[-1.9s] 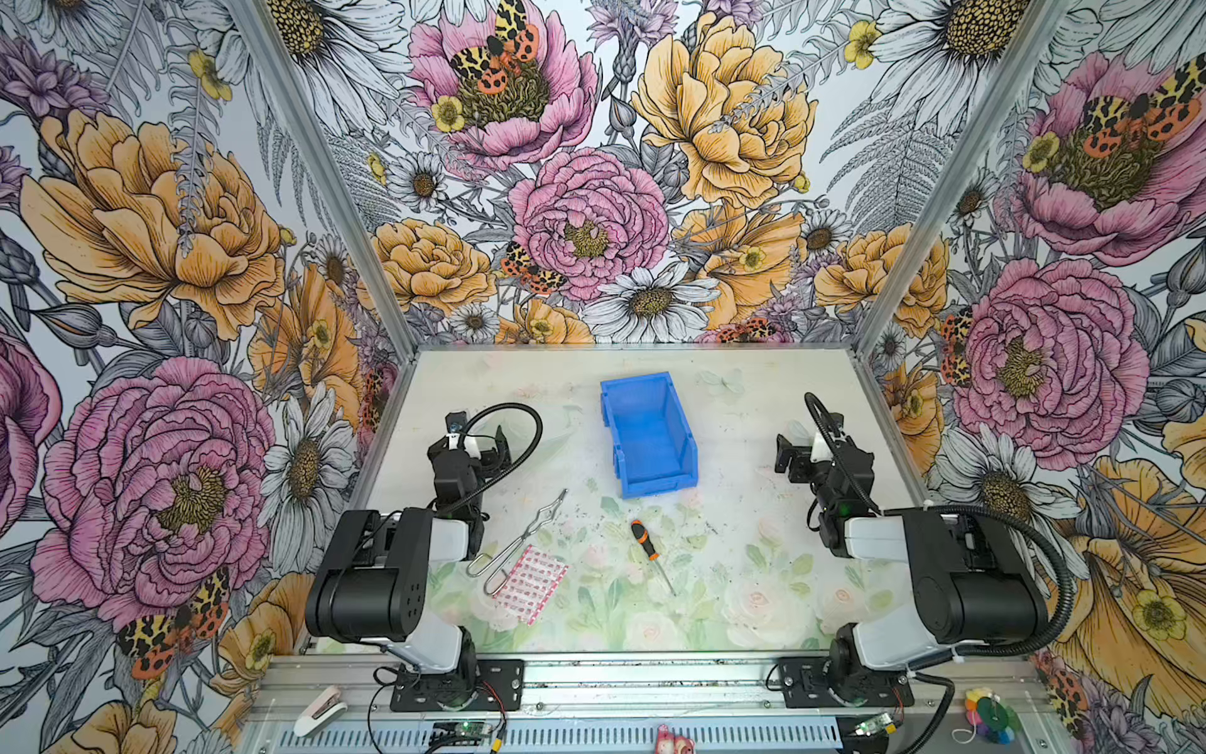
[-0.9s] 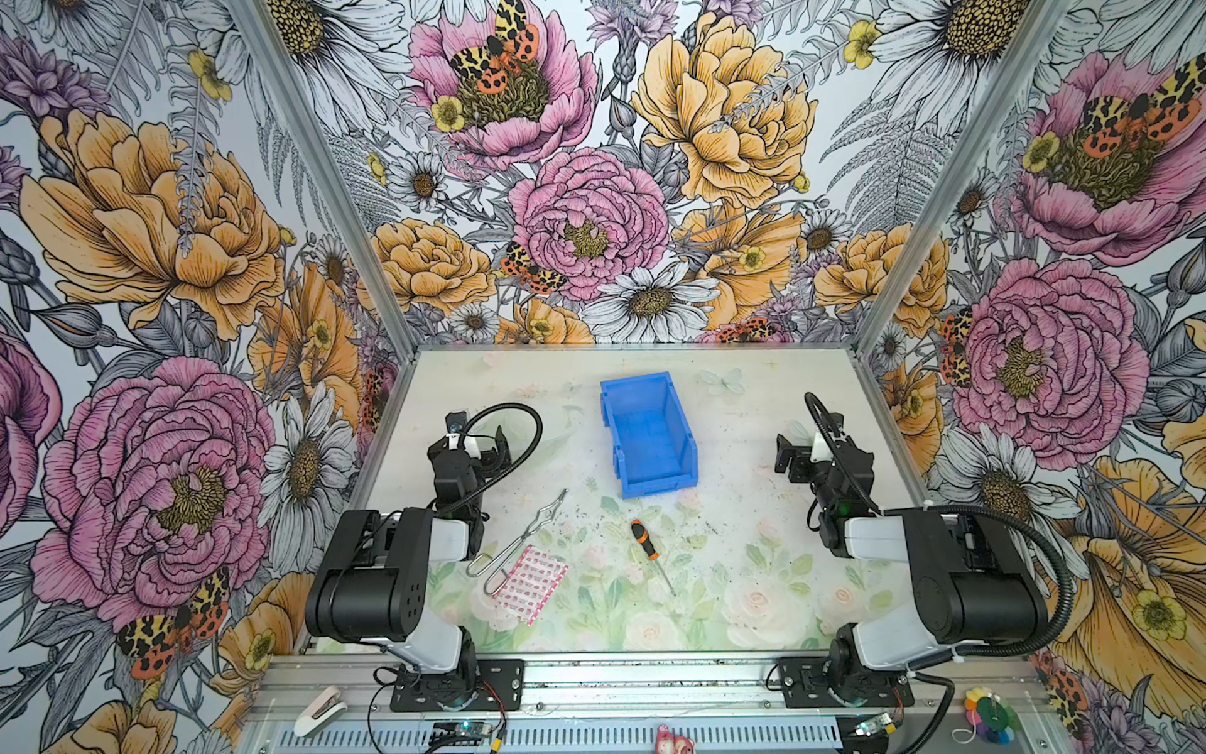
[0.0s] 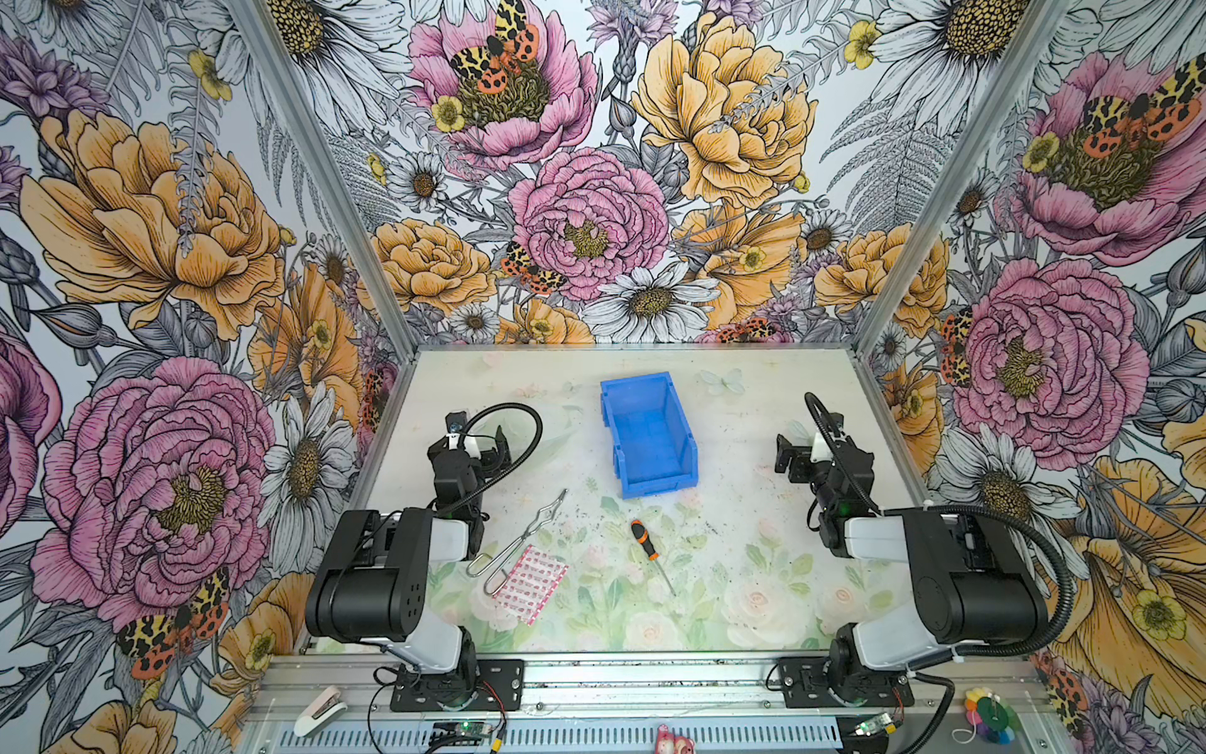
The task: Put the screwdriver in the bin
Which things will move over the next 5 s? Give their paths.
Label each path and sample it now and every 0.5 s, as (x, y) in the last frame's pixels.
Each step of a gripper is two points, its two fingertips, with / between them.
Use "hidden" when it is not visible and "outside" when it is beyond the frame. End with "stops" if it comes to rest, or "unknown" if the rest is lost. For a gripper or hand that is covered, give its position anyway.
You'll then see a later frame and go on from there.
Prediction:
orange and black screwdriver: (650, 552) (650, 552) (650, 552) (650, 552) (650, 552) (650, 552) (650, 552) (652, 554) (654, 556) (668, 522) (648, 448)
left gripper: (458, 428)/(501, 426) (458, 428)/(501, 426) (471, 409)/(516, 407) (513, 427)/(556, 425) (575, 483)/(616, 483) (627, 518)/(669, 515) (618, 547)/(663, 532) (631, 539)/(652, 532) (639, 539)/(656, 535) (654, 506)/(671, 501) (635, 435)/(652, 429)
right gripper: (778, 435)/(820, 435) (784, 435)/(825, 435) (784, 415)/(825, 422) (724, 453)/(737, 480) (709, 484)/(724, 520) (692, 513)/(722, 547) (693, 532)/(729, 565) (699, 522)/(731, 558) (703, 515)/(735, 552) stops

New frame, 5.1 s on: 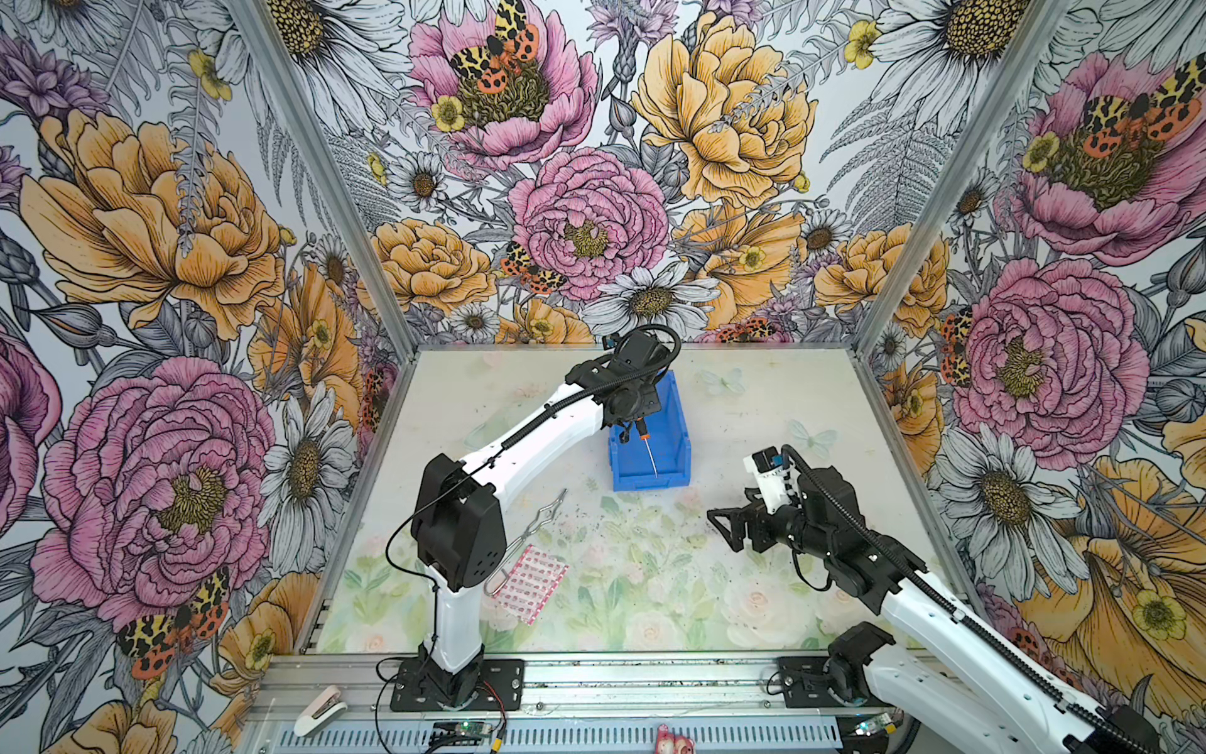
left gripper: (629, 418)/(646, 413) (633, 407)/(648, 402) (641, 422)/(658, 418) (637, 424)/(665, 420) (628, 429)/(661, 428) (620, 434)/(657, 436) (593, 449)/(633, 453) (540, 477)/(581, 484) (477, 478)/(519, 489) (453, 462)/(495, 470) (457, 448)/(500, 446)
right gripper: (707, 513)/(737, 550) (705, 509)/(733, 545) (703, 509)/(733, 545) (705, 507)/(735, 545) (708, 506)/(738, 544) (712, 504)/(741, 543) (716, 501)/(743, 539) (722, 494)/(744, 530) (752, 477)/(759, 510) (775, 460)/(787, 483) (782, 447)/(817, 454)

